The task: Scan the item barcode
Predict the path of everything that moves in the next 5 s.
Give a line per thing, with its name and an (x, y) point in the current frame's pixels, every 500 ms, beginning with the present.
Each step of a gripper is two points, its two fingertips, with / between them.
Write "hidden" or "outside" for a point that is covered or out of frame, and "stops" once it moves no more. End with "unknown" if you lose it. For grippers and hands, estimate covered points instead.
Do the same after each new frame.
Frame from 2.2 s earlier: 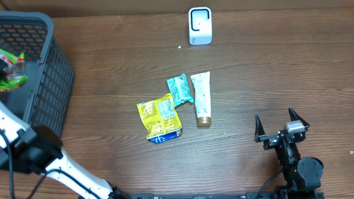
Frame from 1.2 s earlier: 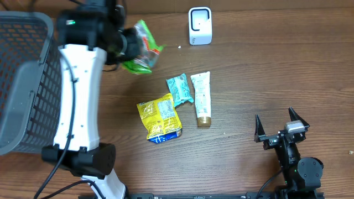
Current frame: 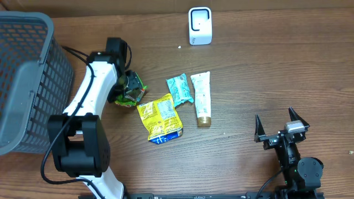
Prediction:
robot's left gripper: (116, 97)/(134, 89) (77, 54)/(107, 44) (36, 72)/(62, 66) (35, 76)/(74, 69) stops
robot's right gripper: (257, 116)/(289, 109) (257, 116)/(289, 109) (257, 116)/(289, 109) (257, 116)/(289, 109) (257, 116)/(289, 109) (257, 116)/(289, 109) (258, 116)/(289, 109) (253, 115)/(282, 105) (246, 75)/(269, 67) (224, 55)/(238, 50) (188, 69)/(200, 66)

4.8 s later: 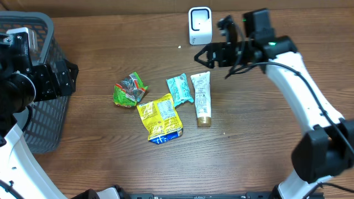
white tube with gold cap: (202, 99) (202, 99) (202, 99) (207, 102) (210, 102) (211, 102) (213, 101) (224, 94) (242, 82) (248, 77) (248, 88)
robot's right gripper: (197, 61)/(211, 58) (183, 77)/(187, 76) (191, 82)/(193, 82) (201, 87)/(201, 87) (241, 93)/(241, 93) (201, 98)/(201, 98) (188, 119)/(188, 119) (199, 114)/(199, 114) (221, 87)/(221, 87) (250, 44)/(259, 45) (244, 72)/(257, 73)

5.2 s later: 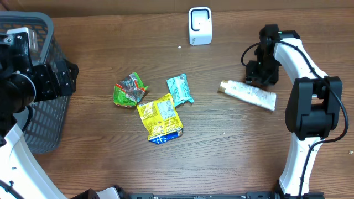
white tube with gold cap: (248, 95) (242, 109) (242, 109) (242, 109) (243, 108) (246, 103) (247, 101) (247, 101) (247, 101) (245, 101) (242, 102)
robot's right gripper: (247, 86)/(261, 87) (235, 99)/(250, 101) (216, 101)/(231, 98) (210, 118)/(226, 114) (208, 112)/(222, 108) (219, 89)/(235, 88) (236, 72)/(262, 73) (241, 103)/(259, 99) (236, 102)/(248, 99) (237, 106)/(247, 105) (243, 102)/(252, 104)

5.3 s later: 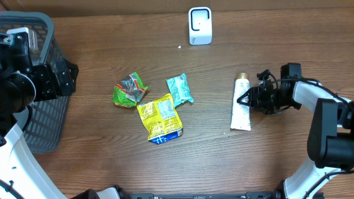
white tube with gold cap: (241, 102) (244, 87) (247, 72) (238, 22) hidden (213, 8) (215, 9) (219, 11) (218, 11) (218, 18) (259, 46)
robot's right gripper: (238, 104)/(245, 106) (238, 103)/(239, 104) (246, 75)/(247, 75) (239, 28)/(240, 27) outside (218, 9)/(219, 8) (215, 18)/(215, 17) (223, 15)/(223, 14) (221, 15)/(221, 15) (220, 23)/(220, 22) (281, 35)/(283, 34)

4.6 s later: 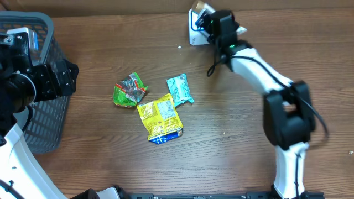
white tube with gold cap: (218, 19) (270, 52) (299, 75) (297, 79) stops
teal packet: (180, 90) (180, 90) (180, 90) (180, 90) (180, 90) (180, 90) (180, 90) (189, 90) (194, 90) stops
robot's right gripper: (223, 24)/(223, 23) (292, 48)/(293, 48) (301, 75)/(301, 76) (290, 79)/(305, 88) (277, 53)/(294, 62) (198, 68)/(210, 67) (179, 83)/(179, 83) (185, 92)/(186, 92) (193, 63)/(200, 60) (197, 80)/(197, 80) (192, 81)/(201, 81)

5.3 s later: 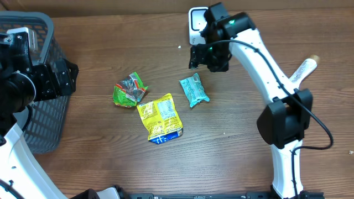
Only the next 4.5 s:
teal packet: (194, 90) (196, 88) (198, 87) (200, 87) (200, 87) (198, 88) (200, 88) (204, 50) (203, 15) hidden
robot's right gripper: (192, 71)/(211, 72) (171, 103)/(186, 100) (193, 98)/(208, 96) (209, 72)/(224, 69) (206, 80)/(217, 72) (201, 85)/(206, 81) (204, 88)/(205, 88) (211, 39)/(212, 38) (221, 15)/(221, 14) outside

